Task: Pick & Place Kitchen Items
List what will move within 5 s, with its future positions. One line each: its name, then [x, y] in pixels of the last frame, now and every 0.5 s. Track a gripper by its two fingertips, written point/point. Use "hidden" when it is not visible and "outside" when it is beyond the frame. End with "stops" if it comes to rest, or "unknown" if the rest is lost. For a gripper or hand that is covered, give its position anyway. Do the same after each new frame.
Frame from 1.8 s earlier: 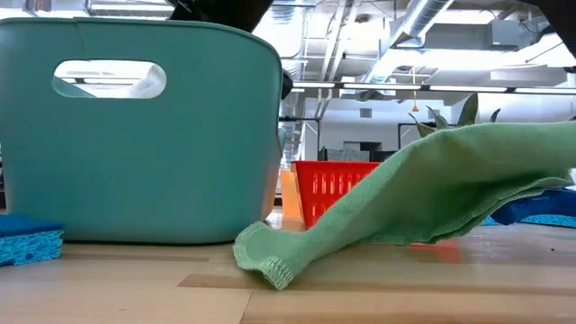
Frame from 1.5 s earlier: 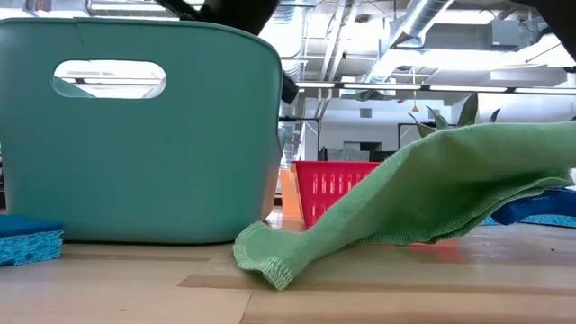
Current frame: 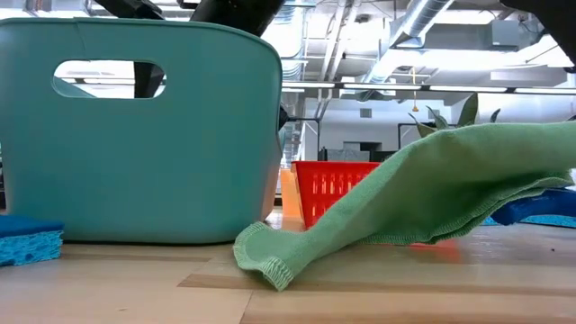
white cloth: hidden [131, 103] [138, 121] [140, 136] [140, 137] [140, 137] [139, 135] [137, 130] [137, 130] hidden hidden
robot's left gripper: outside outside outside outside outside outside outside outside outside [181, 51]/[181, 51] [174, 172]/[174, 172]
robot's right gripper: [147, 113]/[184, 140] [145, 50]/[181, 82] [167, 89]/[210, 116] [171, 98]/[211, 121] [217, 86]/[249, 103] [209, 130]/[209, 131] [170, 111]/[170, 111] [207, 90]/[207, 90] outside outside outside

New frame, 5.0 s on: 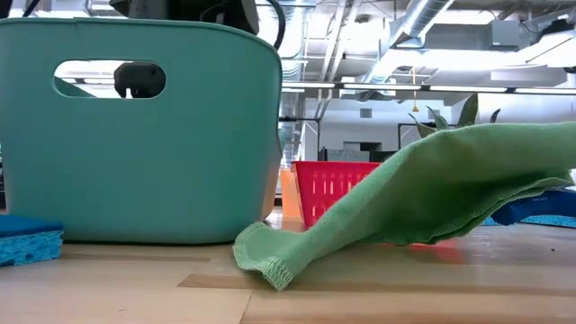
robot's left gripper: [174, 172]/[174, 172] [184, 170]/[184, 170] [205, 64]/[205, 64] outside outside outside outside outside outside outside outside
robot's right gripper: outside outside outside outside outside outside outside [528, 64]/[528, 64] [550, 129]/[553, 129] [573, 166]/outside outside

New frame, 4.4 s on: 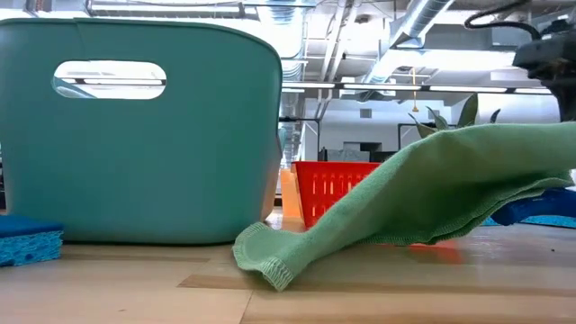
blue sponge: [558, 216] [558, 216] [558, 216] [557, 216] [556, 216] hidden [500, 78] [383, 31] [333, 16] [335, 4] [297, 1]
robot's right gripper: [572, 154]/outside outside [571, 205]/outside [568, 221]/outside outside outside [520, 43]/[520, 43] [407, 20]/[407, 20] [361, 8]/[361, 8] outside outside

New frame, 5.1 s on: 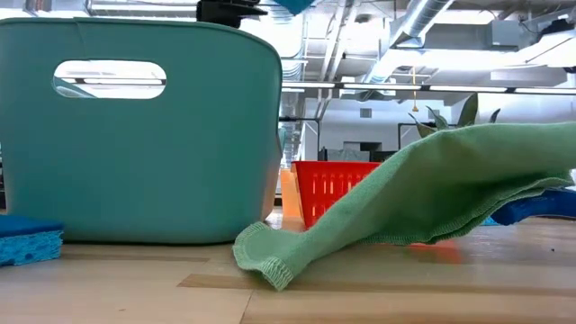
blue sponge: [290, 0] [268, 0] [258, 0] [254, 4] [255, 10] hidden hidden [377, 68] [372, 131] [364, 151] [363, 169]
robot's left gripper: outside outside outside outside outside outside outside [377, 55]/[377, 55] [369, 101]/[369, 101] [367, 121]/[368, 120] [368, 138]/[368, 138]
robot's right gripper: outside outside outside outside outside/[406, 4] outside outside outside outside outside outside

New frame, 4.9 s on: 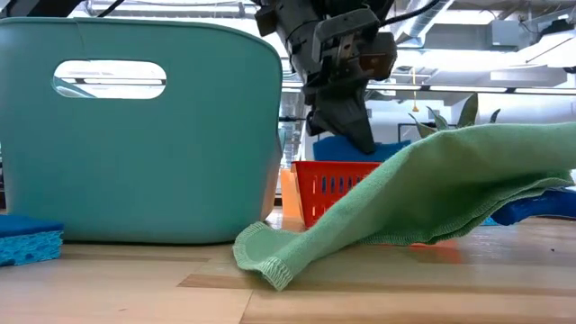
blue sponge: [364, 167] [360, 177] [362, 178] [362, 180] [362, 185] [361, 200] [360, 215] [360, 221] stops
robot's left gripper: [368, 134]/[368, 134] [366, 146]/[366, 146] [368, 145]/[369, 144] [368, 149]/[372, 143] [371, 149]/[376, 143] [384, 96]/[389, 88] outside outside outside outside outside

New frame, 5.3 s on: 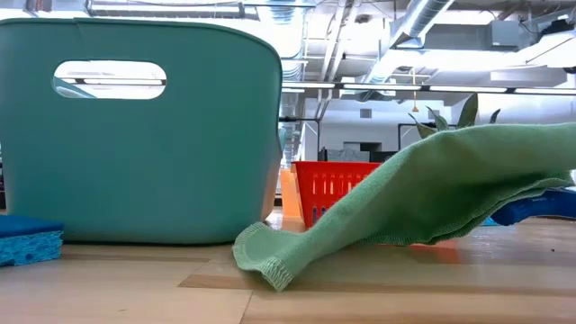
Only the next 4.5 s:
robot's left gripper: outside outside outside outside [204, 18]/[215, 11] [204, 107]/[217, 101] [189, 159]/[201, 156] [204, 156]/[195, 156] [187, 178]/[175, 178] [177, 194]/[164, 195]

